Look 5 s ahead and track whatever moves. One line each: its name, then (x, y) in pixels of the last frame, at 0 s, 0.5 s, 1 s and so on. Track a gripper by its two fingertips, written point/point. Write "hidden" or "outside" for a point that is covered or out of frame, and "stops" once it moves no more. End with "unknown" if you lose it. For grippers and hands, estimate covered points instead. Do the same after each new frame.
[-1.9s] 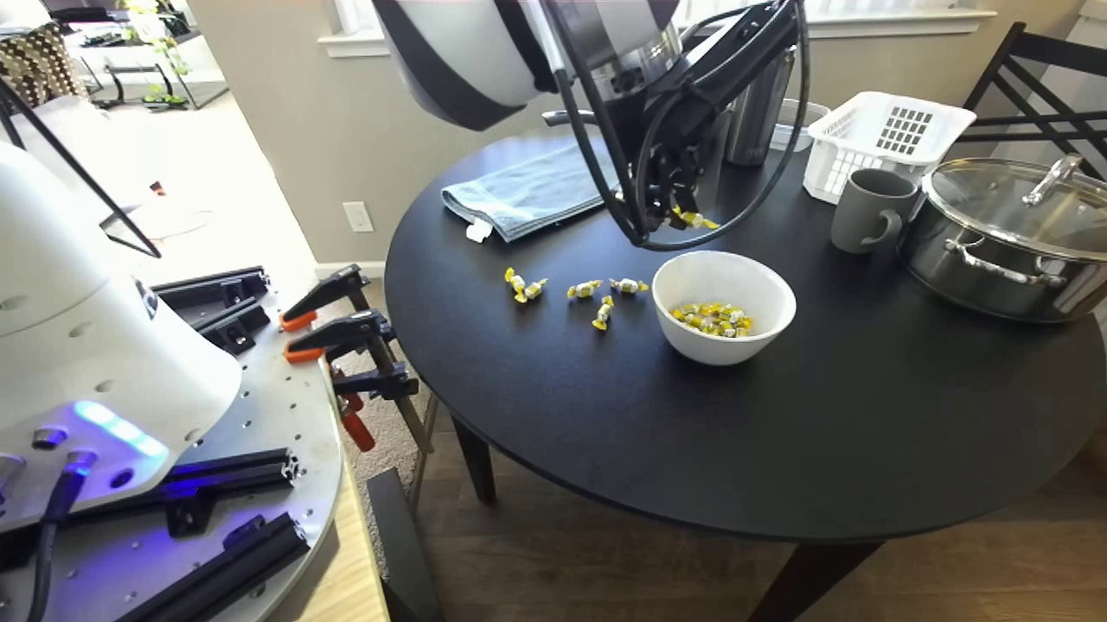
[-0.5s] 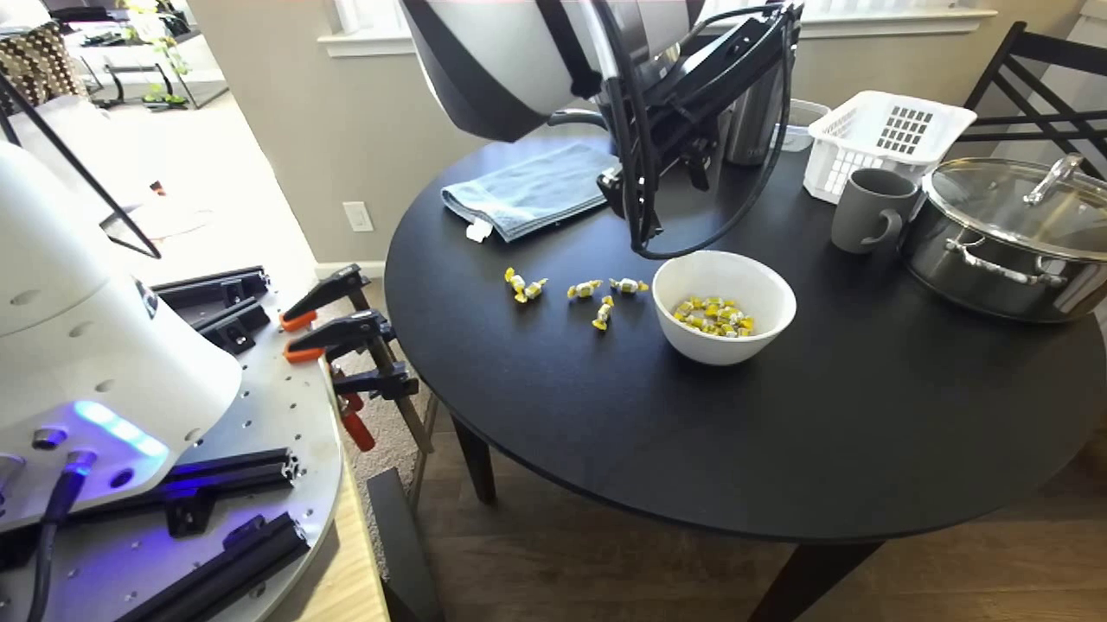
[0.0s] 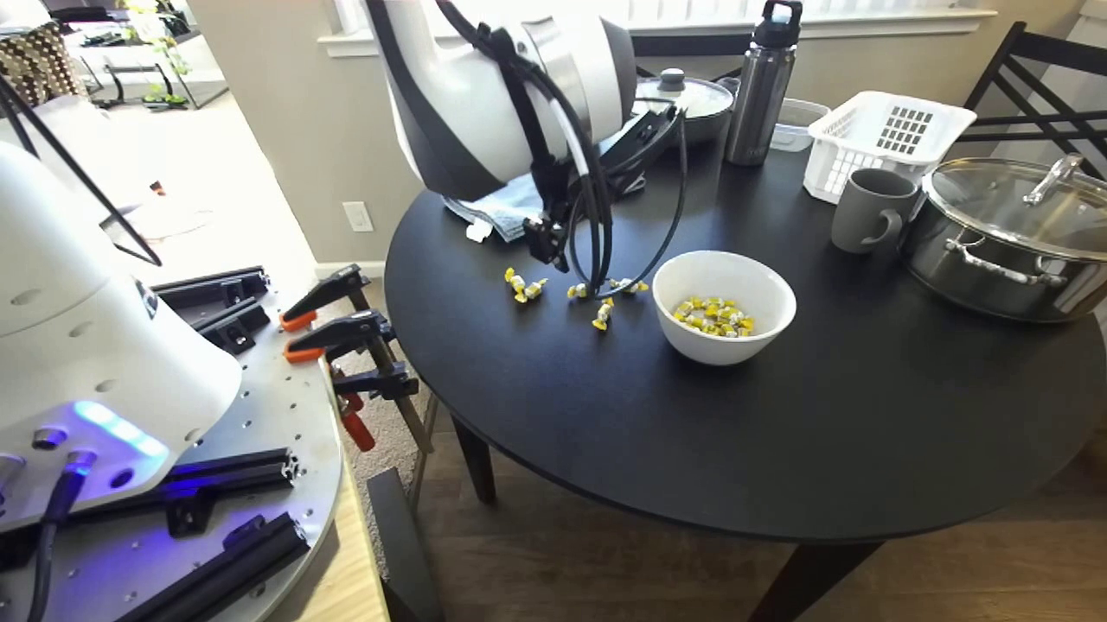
yellow wrapped candy: (585, 289) (585, 289) (585, 289) (585, 289) (592, 285) (621, 249) (651, 240) (671, 272) (692, 304) (697, 313) (697, 313)
gripper: (604, 229)/(564, 270) (568, 276)/(532, 315) (590, 274)/(555, 313) (594, 287)/(569, 311) (590, 292)/(582, 301) (617, 259)/(609, 268) (690, 193)/(680, 204) (715, 211)/(704, 222) (727, 223)/(704, 245) (690, 201)/(644, 244) (626, 211)/(581, 255)

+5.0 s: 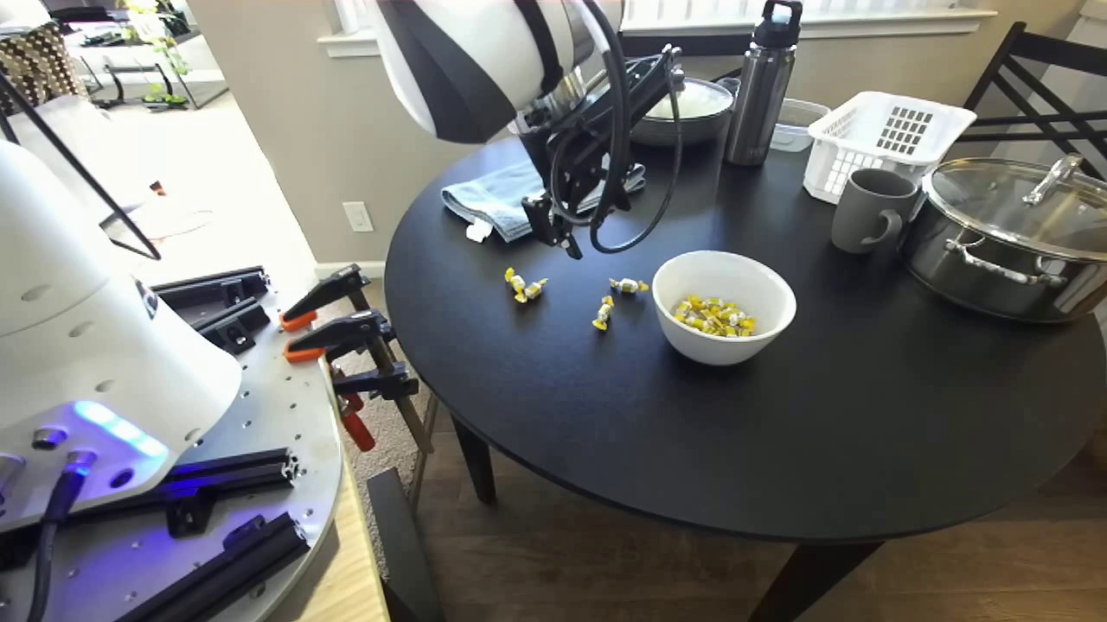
yellow wrapped candy: (515, 282) (515, 282) (515, 282) (516, 282) (517, 287) (547, 255) (595, 214) (679, 205) (694, 230) (708, 259) (713, 316)
gripper: (626, 211)/(581, 255) (565, 234)/(529, 274) (539, 252)/(506, 290) (521, 272)/(499, 296) (516, 289)/(509, 296) (526, 269)/(519, 276) (606, 210)/(599, 218) (685, 204)/(676, 213) (702, 239)/(693, 248) (724, 247)/(709, 262) (695, 235)/(655, 272)

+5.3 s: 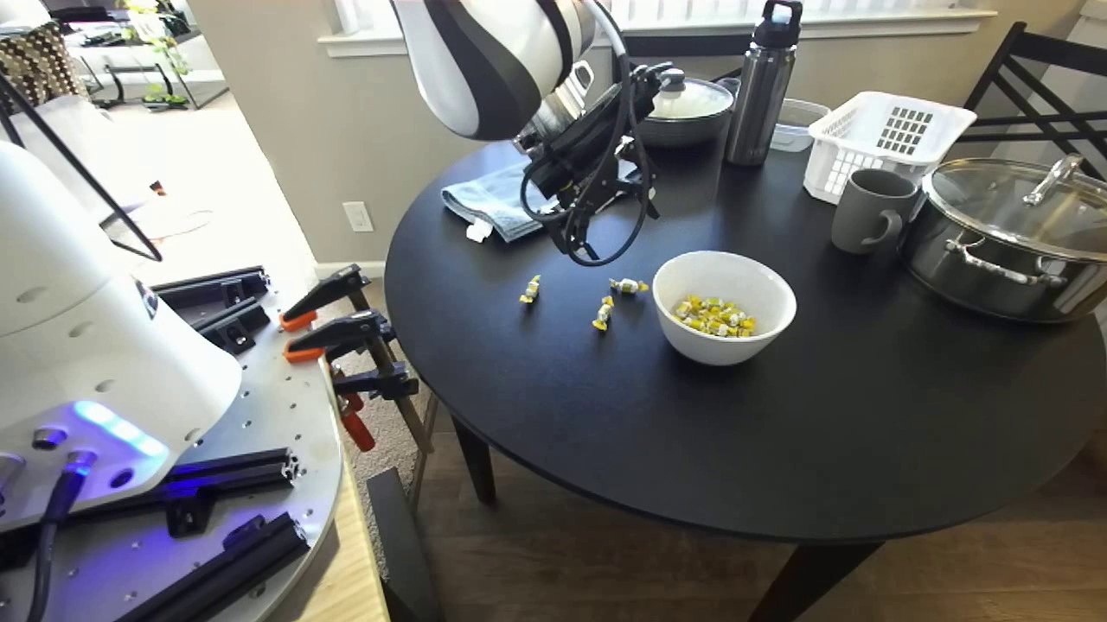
gripper: (655, 220)/(605, 262) (600, 249)/(549, 282) (571, 285)/(519, 311) (564, 290)/(513, 314) (576, 274)/(524, 297) (564, 264)/(512, 288) (553, 272)/(500, 291) (561, 270)/(507, 286) (552, 275)/(523, 283) (554, 279)/(524, 287) (568, 272)/(512, 286)

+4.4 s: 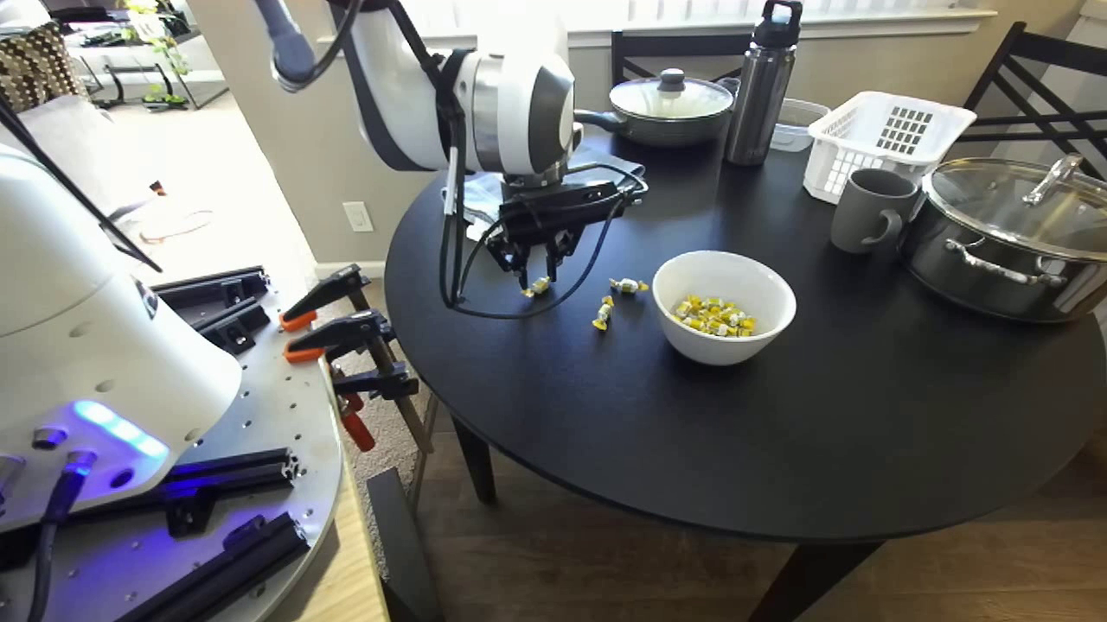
yellow wrapped candy: (538, 287) (537, 287) (537, 287) (537, 287) (538, 283) (569, 253) (652, 233) (699, 234) (707, 244) (715, 261) (716, 306)
gripper: (551, 280)/(526, 286) (565, 273)/(514, 286) (564, 281)/(520, 291) (549, 290)/(533, 294) (544, 289)/(534, 291) (567, 261)/(558, 263) (665, 233)/(654, 238) (725, 245)/(712, 251) (733, 250)/(720, 258) (734, 249)/(712, 265) (704, 227)/(652, 263)

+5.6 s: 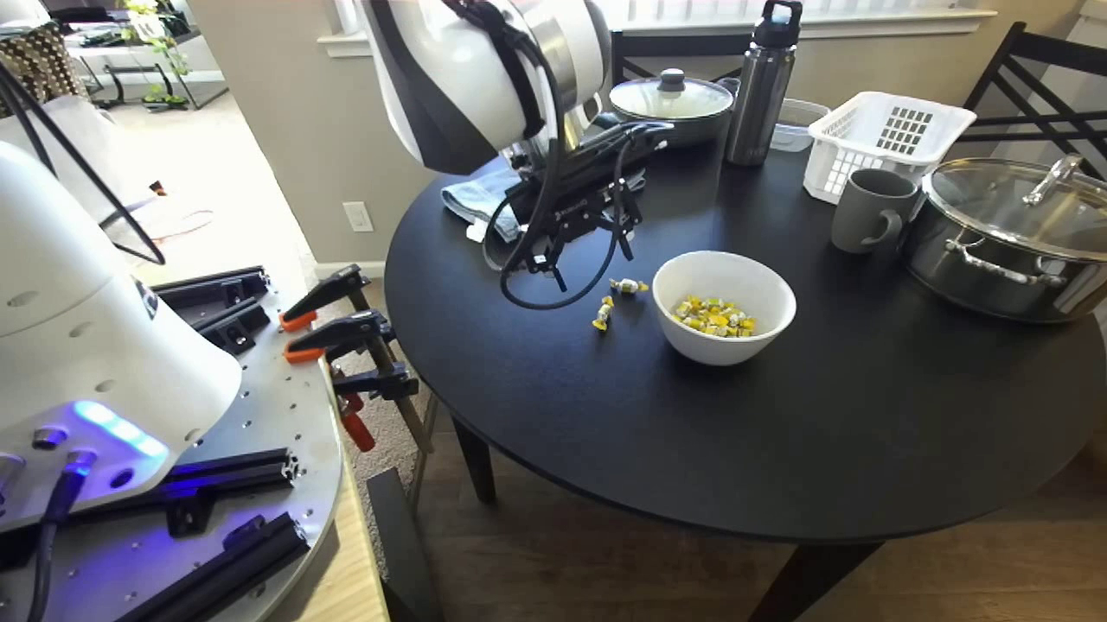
yellow wrapped candy: (604, 313) (604, 313) (604, 313) (604, 313) (602, 311) (607, 293) (653, 239) (698, 219) (708, 314) stops
gripper: (628, 259)/(568, 287) (617, 296)/(558, 317) (623, 305)/(563, 321) (611, 313)/(579, 322) (605, 311)/(595, 314) (606, 294)/(597, 297) (653, 236)/(643, 241) (706, 213)/(695, 219) (720, 212)/(686, 232) (668, 190)/(612, 226) (604, 260)/(554, 291)

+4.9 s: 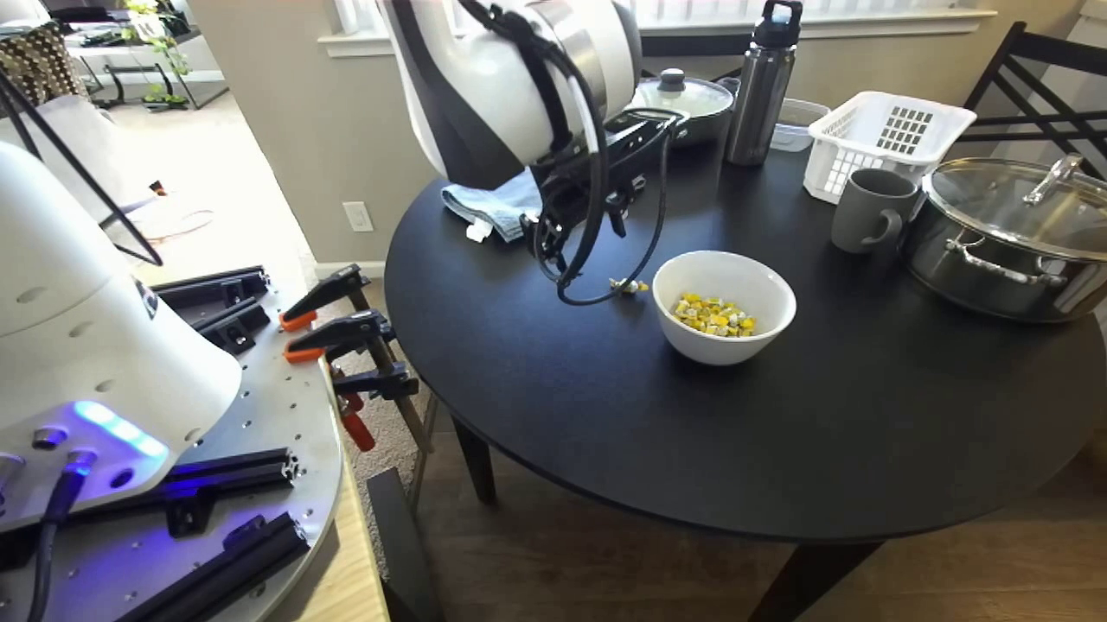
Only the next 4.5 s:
yellow wrapped candy: (628, 285) (628, 285) (628, 285) (628, 285) (628, 285) (629, 285) (630, 284) (631, 281) (628, 243) (690, 190)
gripper: (617, 238)/(566, 272) (593, 278)/(546, 309) (612, 271)/(567, 303) (650, 254)/(607, 286) (663, 261)/(621, 290) (657, 266)/(619, 295) (648, 282)/(627, 298) (639, 288)/(633, 293) (636, 254)/(630, 259) (702, 193)/(695, 201)

